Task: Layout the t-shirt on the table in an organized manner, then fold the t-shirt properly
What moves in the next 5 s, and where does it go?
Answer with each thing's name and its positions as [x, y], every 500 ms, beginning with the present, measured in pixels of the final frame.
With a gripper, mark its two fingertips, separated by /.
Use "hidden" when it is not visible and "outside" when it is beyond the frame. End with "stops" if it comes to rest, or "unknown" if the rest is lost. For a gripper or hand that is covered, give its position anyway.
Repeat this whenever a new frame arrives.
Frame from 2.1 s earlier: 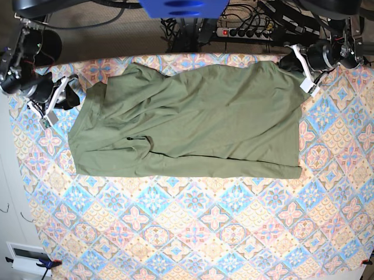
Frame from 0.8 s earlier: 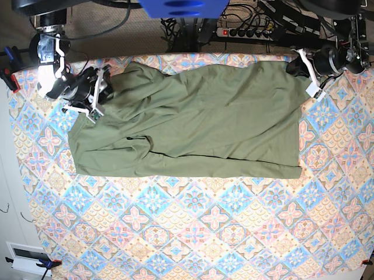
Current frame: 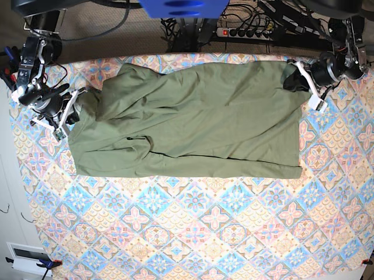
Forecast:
robot's left gripper: [287, 84]/[286, 84] [288, 84]/[288, 84] [288, 85]/[288, 85] [288, 85]/[288, 84] [288, 85]/[288, 85] [288, 85]/[288, 85] [288, 85]/[288, 85] [293, 104]/[292, 104] stops
robot's right gripper: [75, 116]/[72, 117] [83, 105]/[70, 113] [101, 85]/[91, 94] [101, 82]/[94, 89] [95, 81]/[86, 90] [88, 82]/[78, 92] [85, 85]/[82, 87] [60, 130]/[57, 132] [77, 95]/[66, 101] [96, 87]/[86, 92] [108, 92]/[98, 97]

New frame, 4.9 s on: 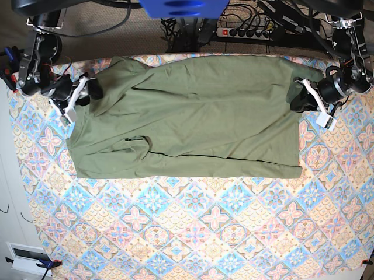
green t-shirt: [191, 118] [191, 118] [191, 118] [191, 118] [191, 118] [191, 117] [191, 117] [191, 117] [191, 117] [190, 118] [190, 126]
robot's left gripper: [293, 103]/[292, 102] [293, 103]/[292, 102] [298, 124]/[297, 124] [345, 78]/[334, 77] [333, 71]/[320, 71] [298, 71]/[297, 71] [299, 71]/[299, 71] [299, 71]/[299, 71] [299, 71]/[299, 71] [299, 72]/[299, 72] [293, 96]/[292, 96]
robot's right gripper: [103, 90]/[92, 95] [106, 91]/[104, 93] [79, 134]/[77, 135] [84, 129]/[82, 130] [89, 129]/[87, 130] [89, 128]/[87, 129] [94, 88]/[84, 92] [91, 72]/[82, 75] [103, 72]/[91, 77] [104, 72]/[100, 74] [96, 104]/[95, 104]

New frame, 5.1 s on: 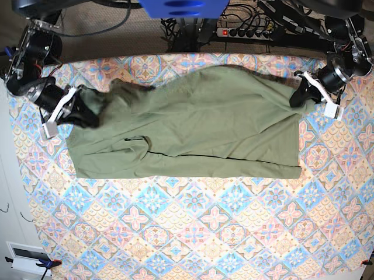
green t-shirt: [191, 129] [182, 146] [172, 197] [208, 208] [243, 212] [273, 183] [288, 154] [282, 149] [278, 146] stops
robot's left gripper: [290, 102]/[290, 101] [286, 166]/[285, 166] [289, 255]/[288, 255] outside [316, 217]/[315, 217] outside/[373, 95] [352, 33]/[351, 33] [312, 17]/[311, 17] [298, 18]/[298, 17] [296, 27]/[295, 27] [285, 44]/[284, 44]
robot's right gripper: [98, 118]/[97, 119] [80, 168]/[79, 168] [40, 256]/[39, 256] outside [119, 194]/[114, 196] [161, 175]/[154, 181] [217, 160]/[211, 169] [249, 139]/[246, 150] [231, 127]/[228, 137] [247, 147]/[244, 157] [246, 132]/[244, 140]

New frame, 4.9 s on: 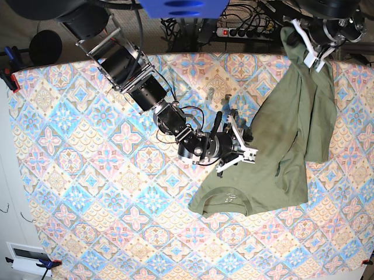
green t-shirt: [278, 146] [278, 146] [268, 153] [268, 156] [268, 155] [268, 154] [266, 156] [260, 160] [220, 167] [205, 169] [205, 169]
robot's left gripper: [289, 40]/[288, 39] [285, 42]/[284, 42] [282, 76]/[281, 75] [278, 92]/[278, 92] [280, 89]/[280, 89] [283, 80]/[282, 80] [283, 88]/[282, 87] [267, 110]/[266, 110] [255, 101]/[251, 100] [260, 95]/[257, 93] [270, 96]/[261, 94]
robot's right gripper: [244, 138]/[242, 145] [244, 121]/[243, 129] [220, 149]/[216, 155] [178, 167]/[173, 171] [245, 164]/[241, 171] [242, 132]/[240, 141] [228, 137]/[224, 146] [215, 142]/[211, 149] [167, 157]/[161, 163] [145, 155]/[141, 158] [137, 154]/[129, 164]

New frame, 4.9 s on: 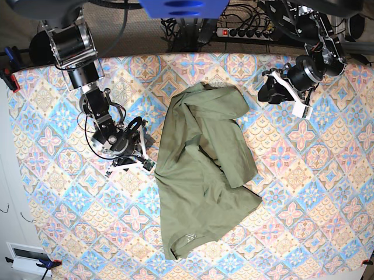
green t-shirt: [205, 169] [205, 169] [205, 169] [205, 169] [205, 169] [205, 168] [206, 168] [208, 163] [199, 159] [169, 158] [147, 155]
robot's left gripper: [268, 95]/[259, 92] [268, 92]/[260, 90] [268, 92]/[260, 91] [266, 94]/[258, 92] [270, 92]/[263, 91] [271, 93]/[263, 92] [269, 96]/[262, 95] [270, 95]/[262, 94] [272, 97]/[264, 95] [272, 99]/[265, 98] [252, 109]/[244, 104]
robot's right gripper: [134, 150]/[128, 158] [200, 181]/[189, 193] [209, 191]/[198, 197] [216, 178]/[205, 182] [221, 183]/[210, 187] [217, 186]/[205, 190] [213, 170]/[201, 176] [223, 188]/[223, 188] [150, 220]/[149, 220] [81, 166]/[80, 166] [56, 140]/[55, 140]

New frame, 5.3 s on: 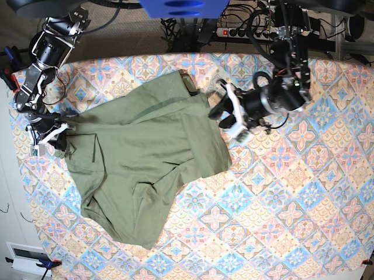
green t-shirt: [144, 154] [144, 154] [144, 154] [145, 158] [161, 169] [185, 178] [183, 175] [194, 158] [199, 147] stops
robot's left gripper: [220, 117]/[212, 109] [199, 110]/[189, 89] [198, 109]/[193, 99] [223, 131]/[222, 130] [262, 155]/[262, 155] [294, 184]/[293, 183] [295, 118]/[294, 117] [285, 54]/[285, 53] [288, 47]/[288, 46] stops
robot's right gripper: [65, 142]/[64, 142] [64, 141]/[63, 141] [64, 141]/[63, 141] [57, 141]/[56, 141] [42, 138]/[42, 137] [54, 137]/[53, 137] [124, 141]/[118, 148] [164, 159]/[155, 169] [171, 157]/[158, 168] [138, 179]/[124, 187] [140, 182]/[128, 192]

